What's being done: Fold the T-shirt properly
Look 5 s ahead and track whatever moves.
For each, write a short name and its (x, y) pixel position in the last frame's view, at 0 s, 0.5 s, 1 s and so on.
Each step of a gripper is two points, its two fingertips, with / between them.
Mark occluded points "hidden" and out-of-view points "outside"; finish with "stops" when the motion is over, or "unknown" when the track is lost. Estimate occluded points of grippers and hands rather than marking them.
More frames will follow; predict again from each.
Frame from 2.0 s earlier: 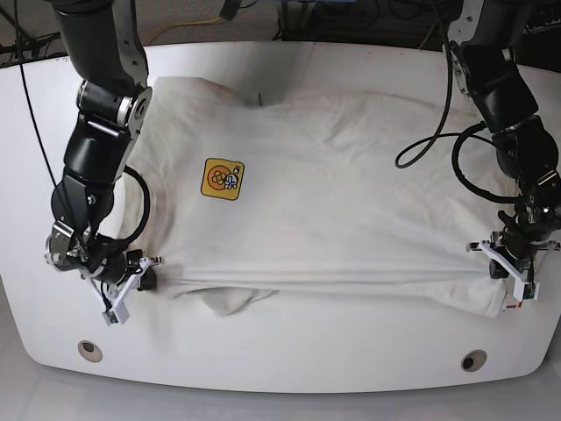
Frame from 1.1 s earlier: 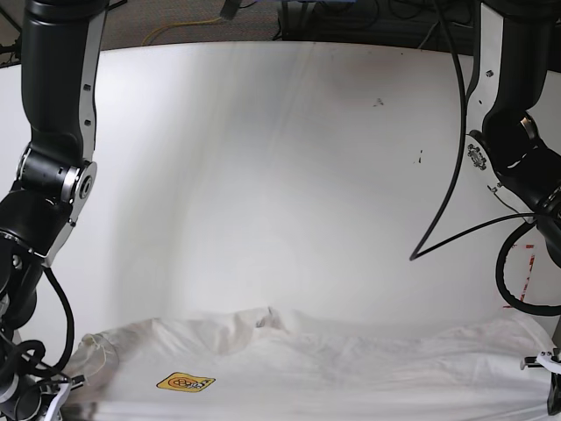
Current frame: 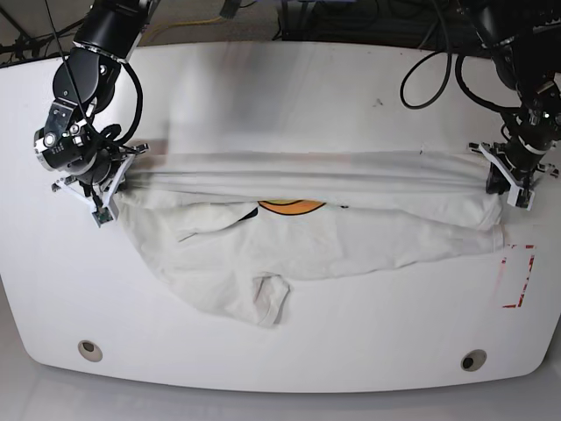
white printed T-shirt: (294, 219) (294, 200) (291, 187) (291, 187) (291, 183) (291, 175) (301, 171) (309, 168) stops
robot's left gripper: (498, 198)/(496, 198) (500, 156)/(497, 155) (522, 132)/(499, 128) (512, 175)/(487, 169) (506, 144)/(483, 139) (511, 141)/(489, 136) (550, 153)/(526, 149) (515, 167)/(490, 161) (525, 152)/(501, 148) (557, 176)/(533, 176) outside/(535, 224)
robot's right gripper: (119, 188)/(117, 188) (121, 145)/(108, 147) (112, 112)/(81, 118) (117, 145)/(85, 150) (138, 130)/(109, 134) (116, 113)/(87, 119) (111, 131)/(80, 138) (140, 188)/(113, 192) (169, 226)/(145, 227) (194, 229)/(176, 231) (189, 237)/(188, 237)

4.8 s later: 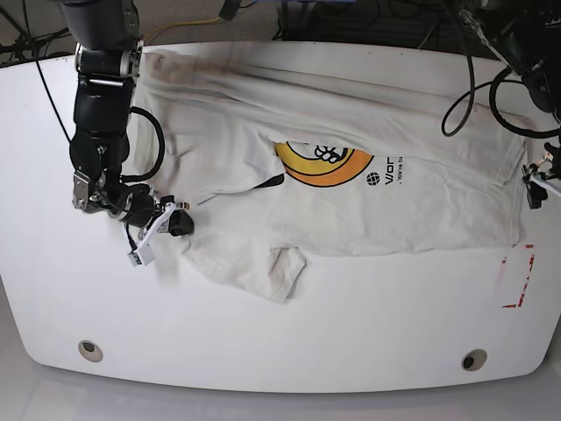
white printed T-shirt: (310, 168) (310, 171) (310, 172) (311, 182) (311, 198) (309, 195) (303, 170) (307, 156) stops
robot's left gripper: outside/(540, 211) (547, 223)/(520, 230) (528, 232)/(502, 240) (501, 247)/(495, 249) (511, 276)/(509, 276) (506, 267)/(505, 267) (511, 218)/(510, 218) (518, 198)/(499, 194) (538, 228)/(511, 223) (497, 206)/(472, 200) (492, 177)/(467, 170)
robot's right gripper: (191, 234)/(186, 234) (190, 237)/(188, 237) (189, 236)/(188, 236) (189, 239)/(188, 239) (172, 256)/(171, 256) (167, 251)/(166, 252) (161, 186)/(159, 186) (177, 138)/(152, 147) (171, 179)/(141, 189) (192, 209)/(169, 210) (225, 202)/(221, 203)

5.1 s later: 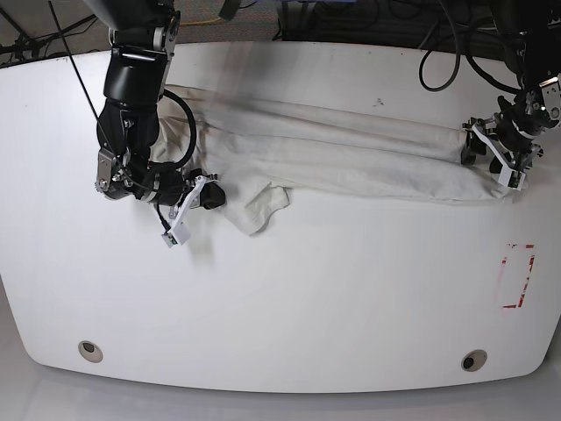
white printed T-shirt: (310, 155) (310, 150) (307, 146) (301, 143) (300, 143) (301, 145) (304, 149) (308, 152) (311, 155) (311, 155) (290, 157)
robot's left gripper: (493, 176)/(468, 169) (491, 167)/(467, 160) (491, 168)/(467, 161) (510, 187)/(484, 181) (502, 214)/(474, 209) (477, 199)/(451, 194) (480, 179)/(455, 174) (523, 173)/(495, 174) (511, 157)/(485, 162) (485, 164)/(472, 164) (451, 184)/(446, 182)
robot's right gripper: (221, 204)/(220, 204) (201, 190)/(200, 190) (188, 137)/(185, 138) (173, 124)/(150, 132) (192, 131)/(168, 142) (184, 124)/(168, 129) (149, 151)/(129, 156) (160, 156)/(138, 163) stops

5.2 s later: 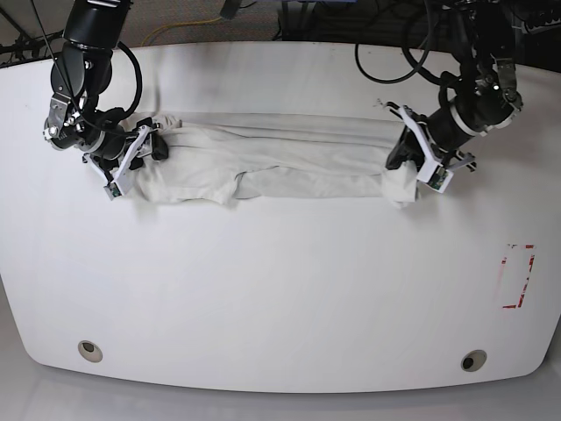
white printed T-shirt: (276, 158) (268, 159) (260, 160) (260, 164) (244, 164) (245, 164) (245, 164) (242, 164) (242, 161) (267, 162) (288, 166)
robot's left gripper: (405, 178)/(401, 175) (345, 194)/(338, 190) (318, 188)/(303, 178) (299, 206)/(273, 186) (379, 195)/(358, 184) (380, 176)/(361, 166) (380, 175)/(361, 166) (380, 172)/(361, 163) (378, 173)/(358, 164) (354, 168)/(335, 157) (346, 169)/(327, 158)
robot's right gripper: (164, 157)/(142, 164) (164, 158)/(143, 164) (163, 159)/(142, 166) (162, 166)/(140, 173) (102, 190)/(82, 188) (97, 172)/(76, 161) (133, 175)/(114, 166) (142, 173)/(135, 170) (129, 173)/(124, 173) (219, 175)/(214, 178) (291, 172)/(287, 176)

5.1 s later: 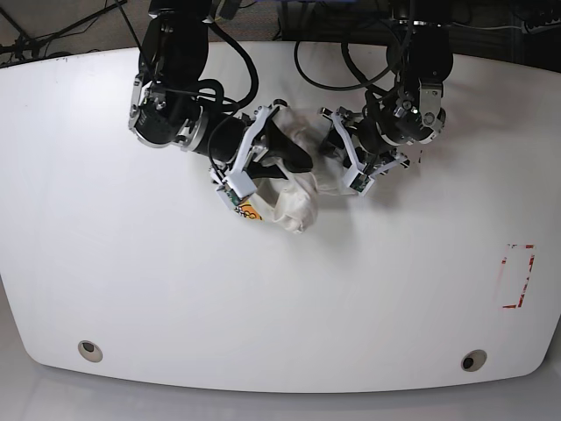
robot's left gripper: (344, 169)/(325, 158) (368, 195)/(346, 187) (463, 191)/(440, 190) (497, 200)/(474, 196) (476, 200)/(454, 193) (428, 208)/(406, 195) (331, 199)/(311, 182) (345, 167)/(327, 152) (365, 203)/(347, 187) (339, 188)/(320, 170) (335, 183)/(318, 166)
robot's right gripper: (305, 171)/(300, 175) (317, 168)/(300, 181) (344, 151)/(314, 177) (310, 146)/(281, 176) (354, 117)/(339, 137) (330, 156)/(312, 178) (258, 198)/(237, 214) (239, 196)/(221, 204) (233, 200)/(214, 211) (223, 216)/(203, 229) (228, 199)/(207, 212)

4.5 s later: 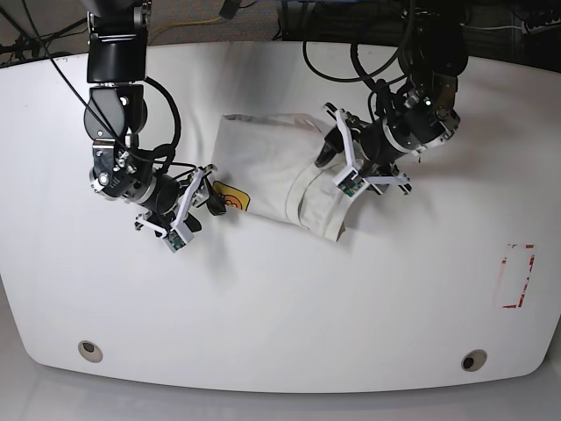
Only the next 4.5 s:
white printed T-shirt: (286, 173) (292, 177) (313, 181) (323, 186) (328, 187) (456, 206) (527, 164) (557, 144) stops
robot's left gripper: (339, 188)/(320, 170) (335, 183)/(318, 166) (357, 234)/(340, 218) (352, 235)/(334, 217) (352, 203)/(323, 183) (469, 221)/(439, 211) outside/(543, 174) outside outside/(551, 209) (490, 199)/(460, 194)
robot's right gripper: (223, 216)/(203, 229) (228, 199)/(207, 212) (257, 157)/(236, 171) (307, 146)/(287, 163) (280, 157)/(259, 173) (248, 174)/(224, 188) (245, 168)/(221, 183) (245, 169)/(221, 184) (237, 187)/(213, 204) (183, 183)/(158, 194)

